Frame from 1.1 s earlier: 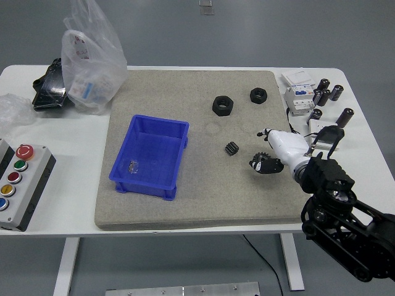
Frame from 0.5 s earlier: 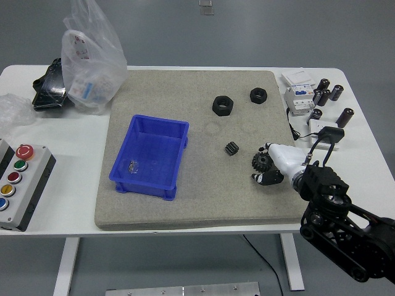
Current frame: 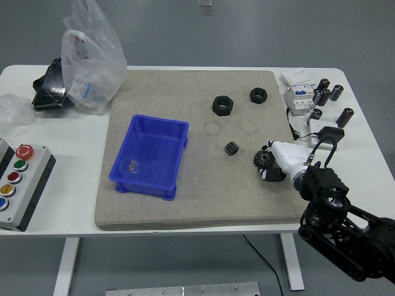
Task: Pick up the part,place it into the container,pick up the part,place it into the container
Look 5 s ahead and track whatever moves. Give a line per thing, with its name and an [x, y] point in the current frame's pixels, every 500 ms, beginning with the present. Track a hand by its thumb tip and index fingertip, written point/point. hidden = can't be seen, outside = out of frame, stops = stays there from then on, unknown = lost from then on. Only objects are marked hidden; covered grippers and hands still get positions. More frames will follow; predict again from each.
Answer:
large black gear: [264, 160] [220, 124] [162, 130] [157, 143] [156, 152] [156, 162] [152, 178] stops
small black gear: [231, 149] [231, 149] hidden [231, 149] [231, 149] [231, 149] [231, 149] [231, 149] [230, 149] [226, 148] [205, 143]
white and black robot hand: [260, 170]/[263, 149] [216, 134]/[218, 110] [162, 143]/[159, 116] [159, 155]/[155, 130] [159, 163]/[153, 139] [160, 160]/[157, 132] [182, 148]/[185, 115] [221, 144]/[224, 115] [225, 155]/[229, 134] [221, 153]/[225, 139] [199, 147]/[203, 134]

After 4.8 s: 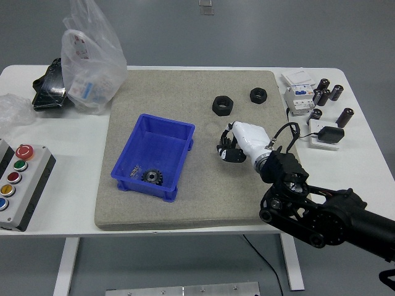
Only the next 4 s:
small black gear: [224, 144] [176, 140] [149, 152] [135, 170] [129, 175] stops
white and black robot hand: [218, 148]/[223, 136] [171, 145]/[173, 130] [150, 157]/[147, 137] [150, 151]/[147, 130] [195, 114]/[196, 97] [270, 115]/[271, 93] [320, 130]/[311, 109] [333, 133]/[326, 115] [339, 132]/[335, 114]

